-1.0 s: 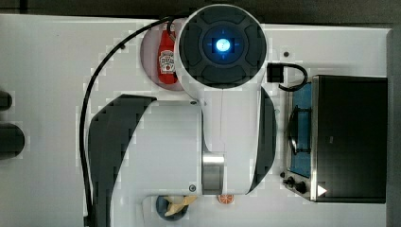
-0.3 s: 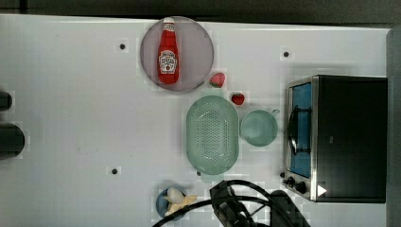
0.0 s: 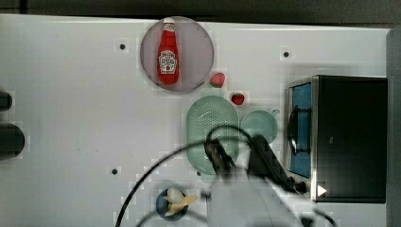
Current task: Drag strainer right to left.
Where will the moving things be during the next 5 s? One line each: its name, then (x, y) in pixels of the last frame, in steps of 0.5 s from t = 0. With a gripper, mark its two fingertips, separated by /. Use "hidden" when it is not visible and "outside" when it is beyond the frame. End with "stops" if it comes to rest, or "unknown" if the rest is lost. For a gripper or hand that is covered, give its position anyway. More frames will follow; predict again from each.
green oval strainer: (212, 135) (212, 135) (212, 135) (211, 137) (205, 134) (195, 134) (177, 134) (158, 133) (133, 130) (112, 130) (93, 134)
gripper: (239, 191)/(216, 152) (210, 176)/(200, 148) (204, 150)/(198, 123) (203, 150)/(201, 125) (189, 150)/(186, 125) (176, 146)/(175, 120) (158, 144)/(158, 119) (140, 146)/(139, 122) (115, 141)/(114, 116) (93, 143)/(93, 117) (87, 147)/(89, 122)

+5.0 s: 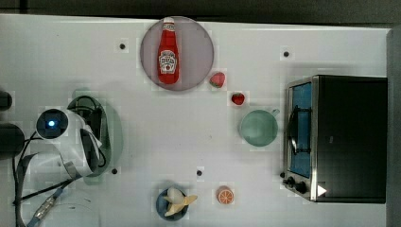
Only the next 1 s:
green oval strainer: (91, 135) (83, 134) (86, 135)
gripper: (86, 147)/(88, 122) (74, 146)/(75, 121) (79, 152)/(78, 126)

